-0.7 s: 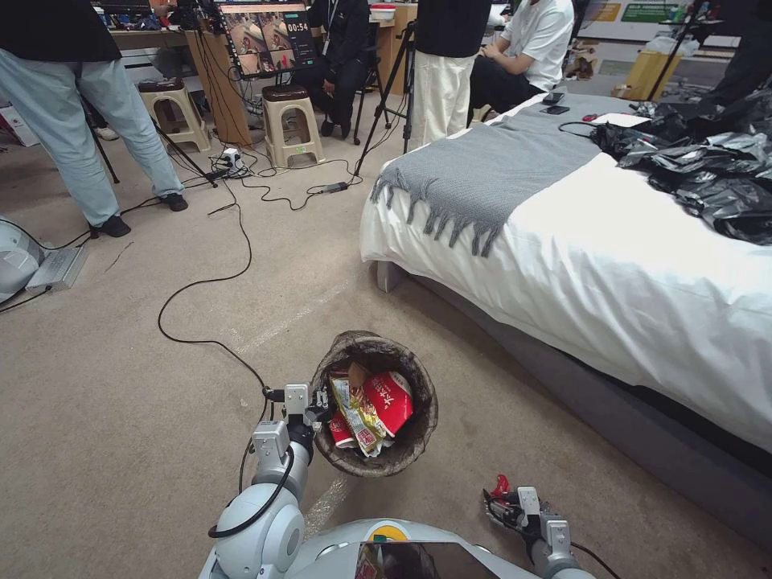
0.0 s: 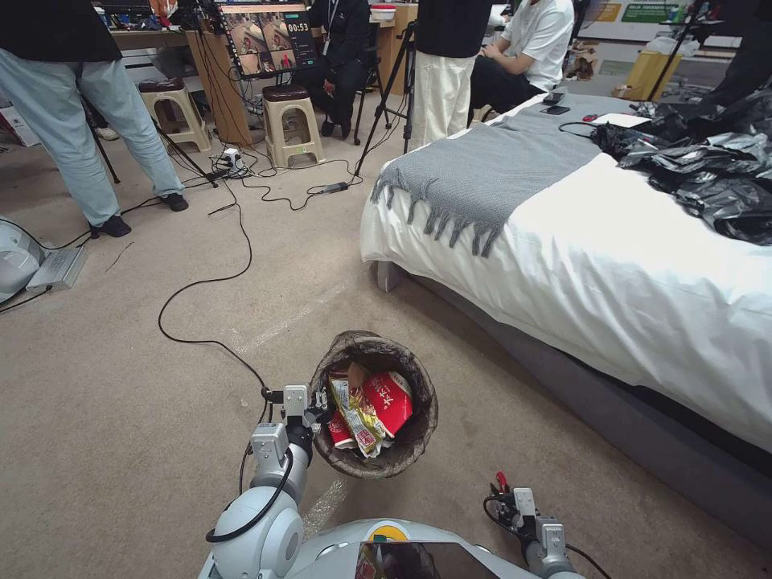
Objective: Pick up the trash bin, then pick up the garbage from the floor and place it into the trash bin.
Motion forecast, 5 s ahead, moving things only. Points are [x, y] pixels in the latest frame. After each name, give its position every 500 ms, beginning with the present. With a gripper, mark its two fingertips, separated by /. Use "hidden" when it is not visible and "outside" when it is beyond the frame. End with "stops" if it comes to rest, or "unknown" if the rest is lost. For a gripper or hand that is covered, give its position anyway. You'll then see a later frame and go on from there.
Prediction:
small red wrapper: [502, 482] [502, 461] [503, 440] [450, 346] [392, 361] [380, 395] [391, 407] hidden hidden hidden hidden
robot's right gripper: [511, 498]/[498, 498] [508, 494]/[508, 494] [507, 450]/[507, 450] [462, 319]/[462, 319] [380, 376]/[380, 376] [380, 392]/[376, 397] [393, 375]/[371, 404] [417, 331]/[378, 374] [540, 302]/[482, 312] [538, 339]/[485, 342] [533, 338]/[481, 343]

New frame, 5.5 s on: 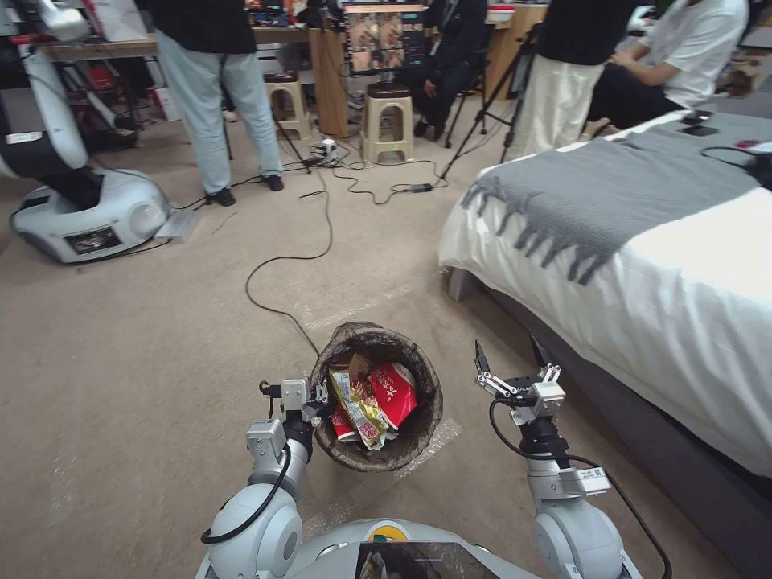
trash bin with black liner: [375, 397] [375, 394] [375, 393] [372, 389] [351, 382] [322, 383] [314, 392] stops
robot's left gripper: [327, 372]/[329, 372] [325, 366]/[326, 366] [324, 365]/[326, 365] [326, 364]/[328, 364] [315, 359]/[316, 359] [273, 367]/[274, 366] [269, 390]/[270, 390] [274, 402]/[277, 400] [271, 408]/[292, 395] [260, 409]/[298, 386] [239, 363]/[286, 347]
robot's right gripper: [532, 336]/[480, 341] [525, 339]/[474, 346] [522, 339]/[471, 347] [519, 341]/[468, 349] [518, 340]/[467, 349] [516, 344]/[465, 354] [514, 344]/[464, 355] [511, 346]/[461, 358] [509, 348]/[460, 360] [506, 349]/[457, 362] [513, 347]/[463, 357]

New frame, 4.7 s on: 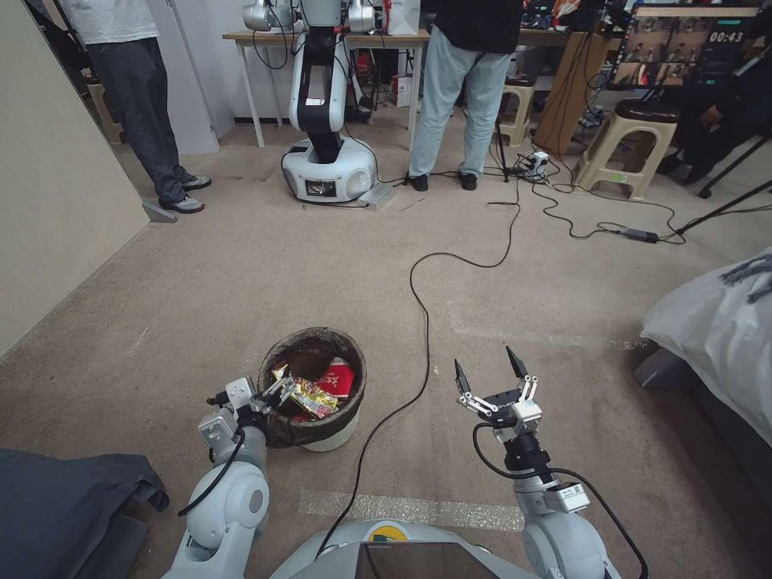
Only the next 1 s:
robot's left gripper: [257, 401]/[296, 379] [244, 352]/[297, 347] [250, 369]/[304, 367]
robot's right gripper: [505, 350]/[457, 363] [524, 346]/[472, 351] [524, 345]/[472, 348]

